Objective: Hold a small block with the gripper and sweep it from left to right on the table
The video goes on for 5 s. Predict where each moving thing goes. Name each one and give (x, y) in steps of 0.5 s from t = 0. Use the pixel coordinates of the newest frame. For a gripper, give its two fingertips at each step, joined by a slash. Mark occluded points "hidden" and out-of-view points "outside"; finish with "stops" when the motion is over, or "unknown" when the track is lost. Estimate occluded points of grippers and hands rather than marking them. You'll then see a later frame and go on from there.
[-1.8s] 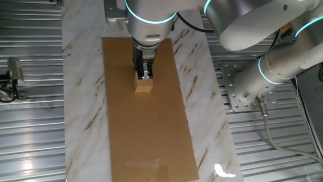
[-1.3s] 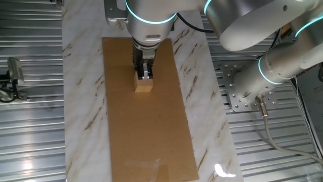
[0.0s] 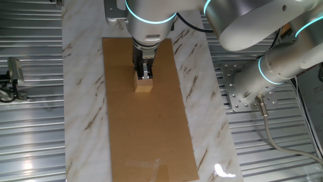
gripper: (140, 74)/(140, 74) (140, 74)/(140, 74) (140, 74)/(140, 74) (139, 74)/(139, 74) (137, 74)/(137, 74) (137, 74)/(137, 74) (136, 75)/(136, 75) (136, 76)/(136, 75) (137, 81)/(135, 70) (137, 86)/(134, 67) (137, 89)/(134, 69)

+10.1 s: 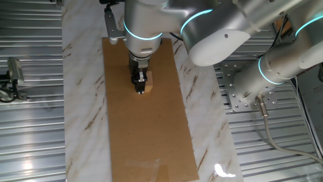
small wooden block: (143, 81) (143, 81) (143, 81) (143, 84) (143, 86) (143, 92) (143, 99) (144, 105) (145, 111) (146, 112) (147, 114)
gripper: (138, 91)/(133, 72) (137, 89)/(134, 76) (137, 90)/(134, 77) (137, 90)/(134, 77) (135, 93)/(133, 80) (135, 99)/(134, 86) (134, 106)/(134, 92) (135, 112)/(135, 98) (136, 118)/(136, 103) (136, 118)/(137, 104) (137, 120)/(138, 106)

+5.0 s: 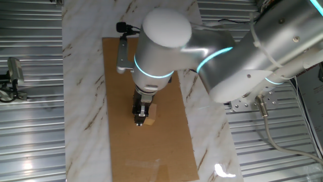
gripper: (137, 120)/(138, 106) (138, 121)/(138, 107) (137, 122)/(136, 107) (137, 122)/(136, 107) (137, 122)/(136, 107) (138, 123)/(137, 107) (137, 125)/(136, 110) (138, 128)/(135, 105) (137, 130)/(134, 103) (136, 130)/(132, 103) (137, 126)/(134, 106)

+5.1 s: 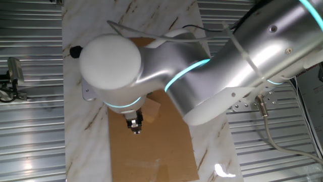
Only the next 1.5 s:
gripper: (137, 125)/(134, 106) (137, 120)/(135, 112) (135, 116)/(135, 116) (136, 116)/(136, 116)

